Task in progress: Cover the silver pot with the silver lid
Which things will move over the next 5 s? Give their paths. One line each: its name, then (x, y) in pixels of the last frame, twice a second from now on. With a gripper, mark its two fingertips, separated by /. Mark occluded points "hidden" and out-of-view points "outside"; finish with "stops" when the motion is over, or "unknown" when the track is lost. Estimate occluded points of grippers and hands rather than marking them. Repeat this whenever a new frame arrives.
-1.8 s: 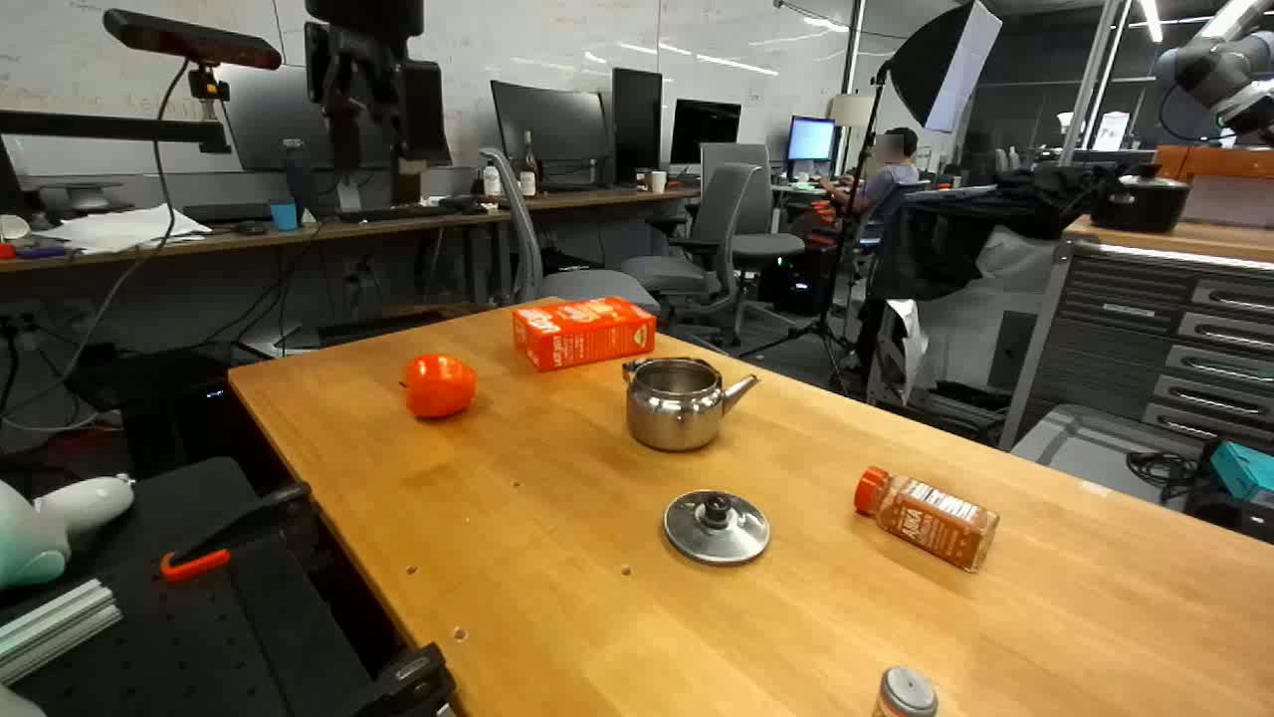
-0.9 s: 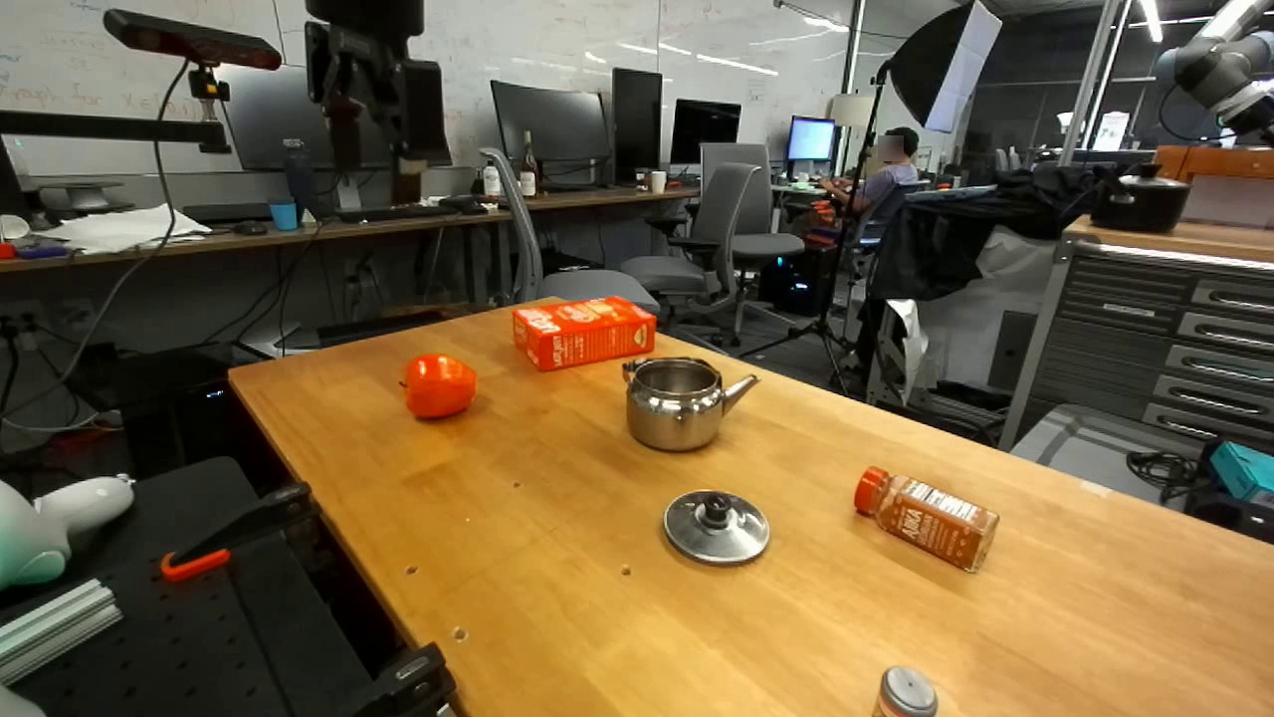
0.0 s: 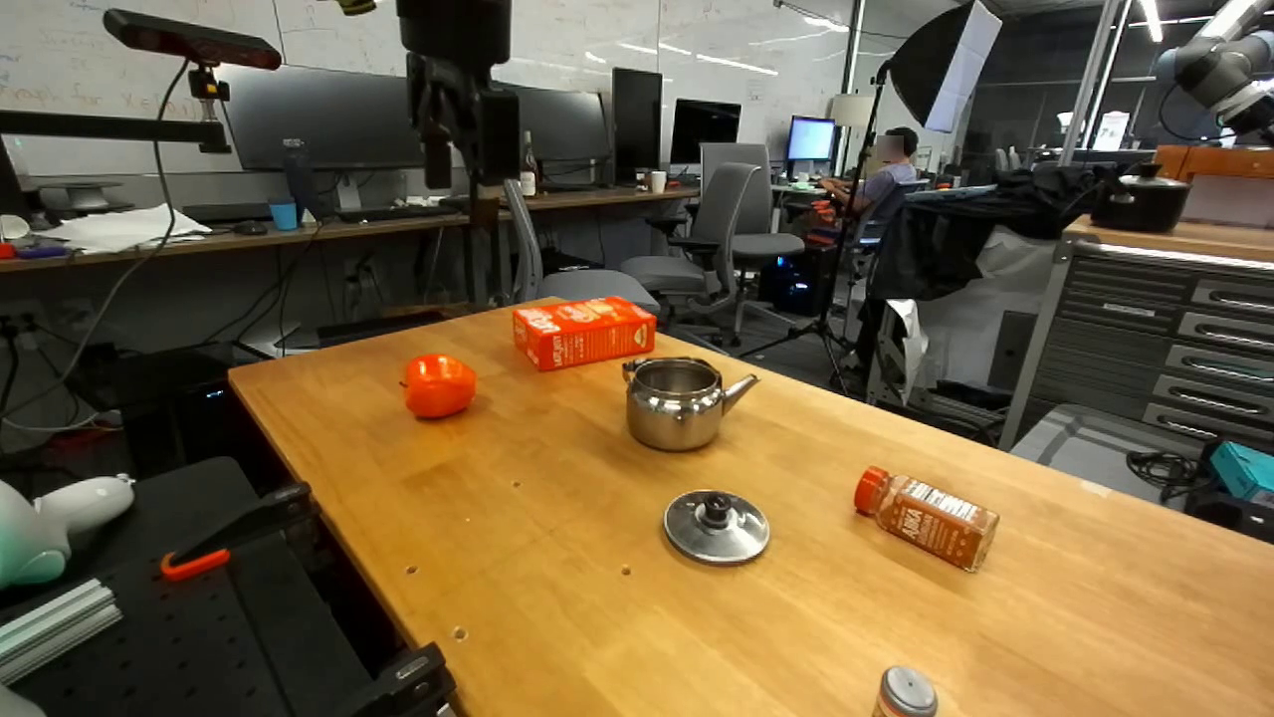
gripper: (483, 225)/(440, 190) (528, 250)/(496, 214) (573, 265)/(549, 232) (612, 281)/(589, 252) (669, 302)/(639, 272) (698, 342)/(666, 308) (711, 375)/(680, 337) (713, 410)/(684, 365) (724, 446)/(696, 396) (735, 467)/(707, 415) (732, 489)/(708, 437)

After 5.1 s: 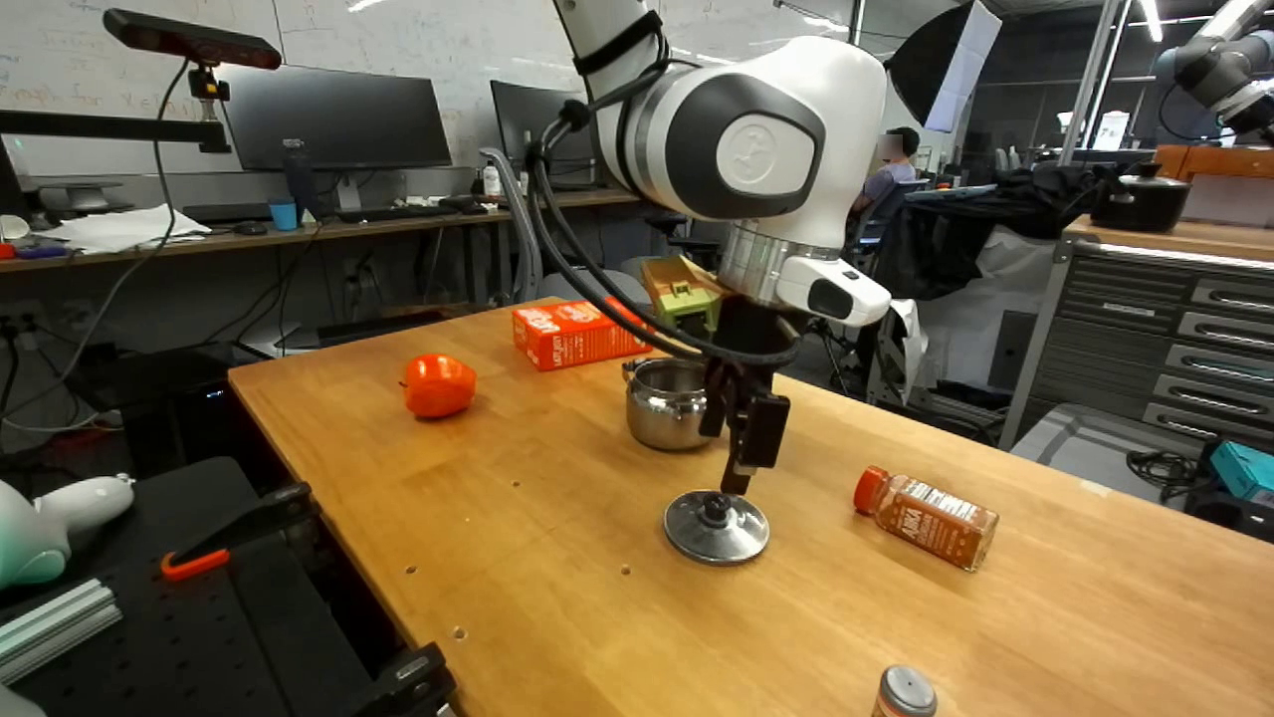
silver lid with black knob: (717, 526) (717, 526) (717, 526) (717, 526) (719, 526) (712, 497) (705, 468) (695, 420) (675, 370) (667, 332) (671, 322)
gripper: (732, 492)/(708, 439) (733, 507)/(711, 454) (729, 523)/(708, 470) (725, 530)/(709, 483) (719, 520)/(713, 501) (720, 517)/(715, 501) (714, 476)/(708, 461) (697, 417)/(691, 404) (679, 365)/(673, 354) (667, 324)/(659, 315) (675, 315)/(667, 306)

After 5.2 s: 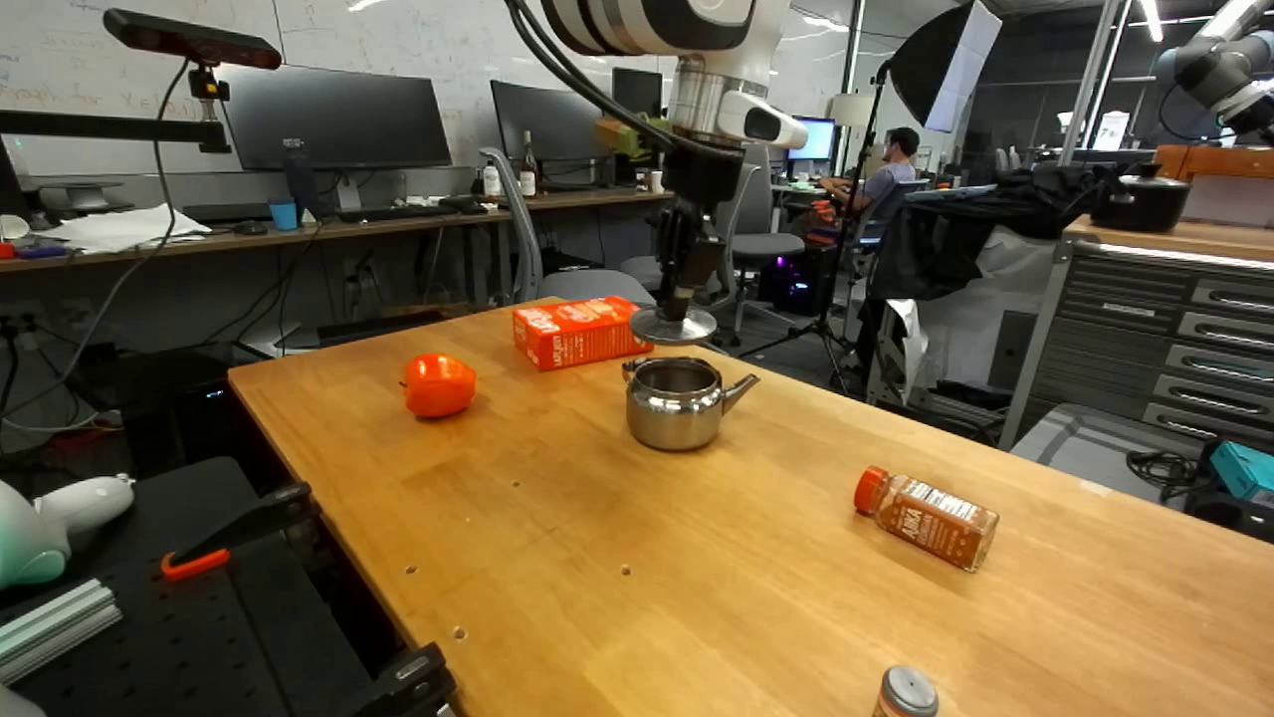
silver lid with black knob: (673, 323) (674, 324) (679, 339) (683, 358) (675, 366) (670, 371) (665, 375) (652, 374) (642, 371) (640, 361) (643, 341)
silver pot with spout: (679, 402) (679, 402) (679, 402) (678, 402) (675, 402) (671, 406) (668, 409) (660, 414) stops
gripper: (675, 318)/(668, 309) (675, 319)/(667, 310) (681, 335)/(674, 325) (687, 357)/(679, 348) (679, 361)/(672, 351) (676, 362)/(668, 352) (671, 369)/(664, 358) (654, 373)/(646, 362) (640, 371)/(633, 360) (643, 356)/(636, 345) (643, 336)/(635, 326)

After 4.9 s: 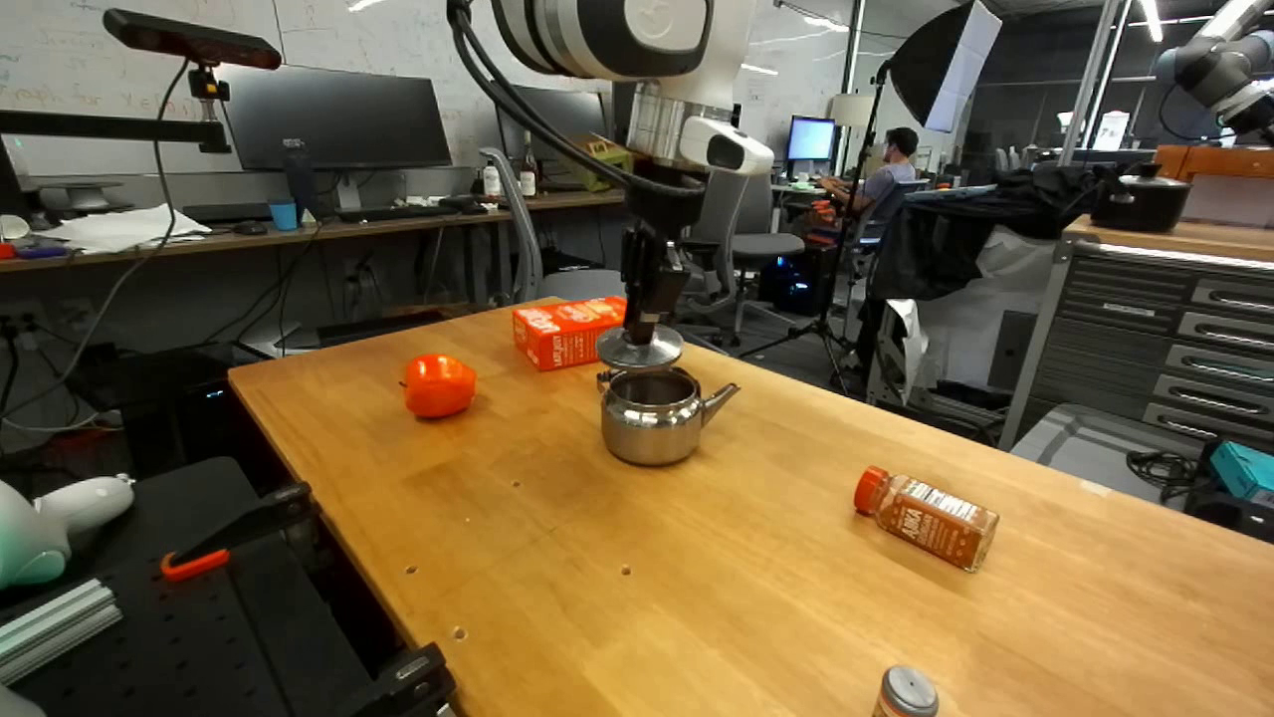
silver lid with black knob: (639, 345) (653, 334) (659, 353) (652, 365) (649, 370) (653, 375) (655, 382) stops
gripper: (641, 341)/(633, 331) (654, 329)/(646, 319) (662, 350)/(655, 340) (656, 363)/(650, 354) (649, 364)/(643, 355) (655, 367)/(649, 358) (655, 377)/(649, 367) (653, 378)/(648, 369) (649, 383)/(643, 374) (650, 377)/(631, 350) (640, 354)/(603, 323)

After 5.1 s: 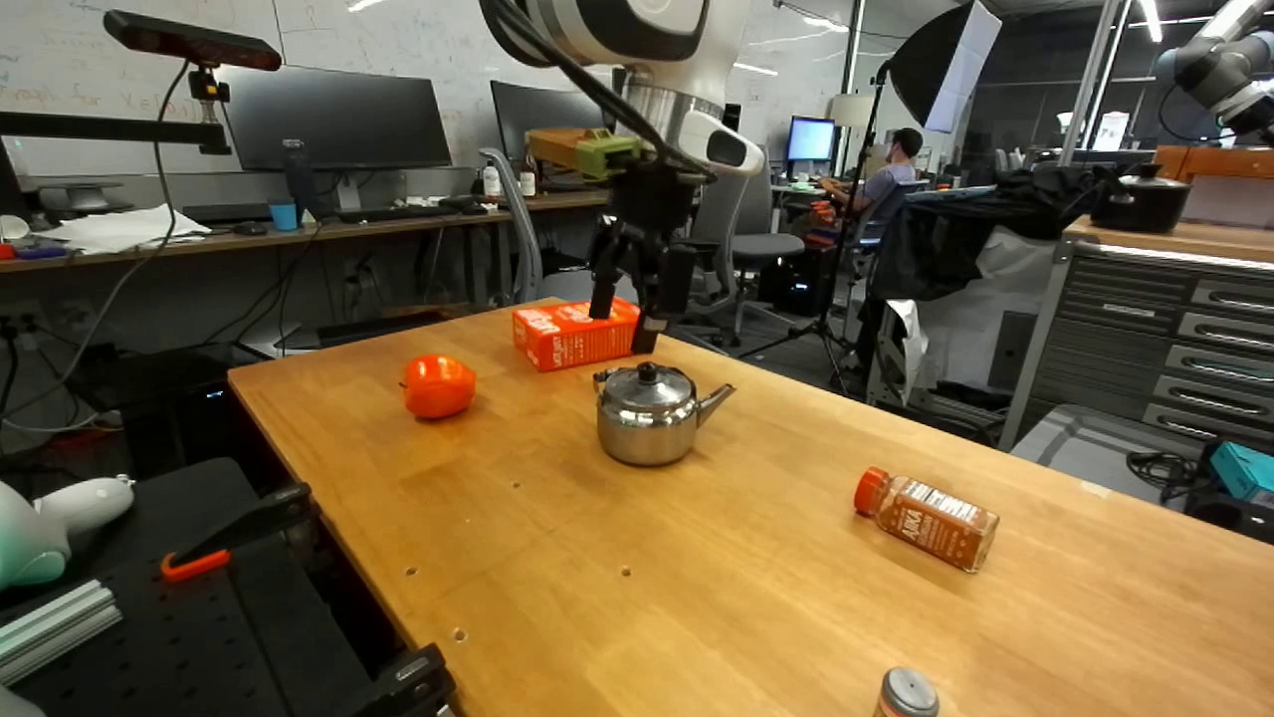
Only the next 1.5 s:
gripper: (641, 352)/(600, 321) (670, 326)/(596, 294) (668, 281)/(573, 250) (662, 282)/(567, 250)

